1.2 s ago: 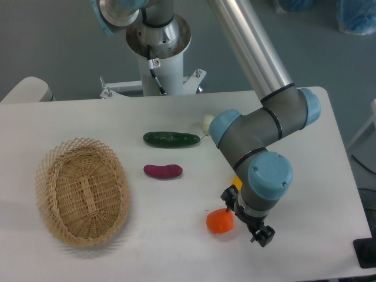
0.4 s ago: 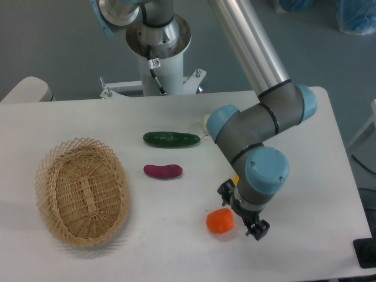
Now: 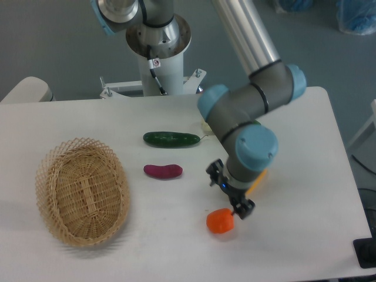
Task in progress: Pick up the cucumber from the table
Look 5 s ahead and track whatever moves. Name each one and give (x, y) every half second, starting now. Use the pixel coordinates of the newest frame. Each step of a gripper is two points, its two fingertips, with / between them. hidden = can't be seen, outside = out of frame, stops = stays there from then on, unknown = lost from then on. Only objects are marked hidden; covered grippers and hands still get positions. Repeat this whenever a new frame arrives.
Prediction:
dark green cucumber: (172, 139) (172, 139) (172, 139) (172, 139) (173, 144) (178, 158) (186, 176) (202, 200) (228, 228) (238, 239) (236, 240)
gripper: (234, 211)/(214, 184) (207, 181)/(193, 155) (194, 156)/(182, 130) (188, 152)/(177, 127) (184, 147)/(179, 138) (192, 146)/(191, 142) (205, 160)/(203, 156) (217, 197)/(215, 193) (248, 224)/(245, 220) (258, 232)/(255, 228) (253, 234)/(250, 229)

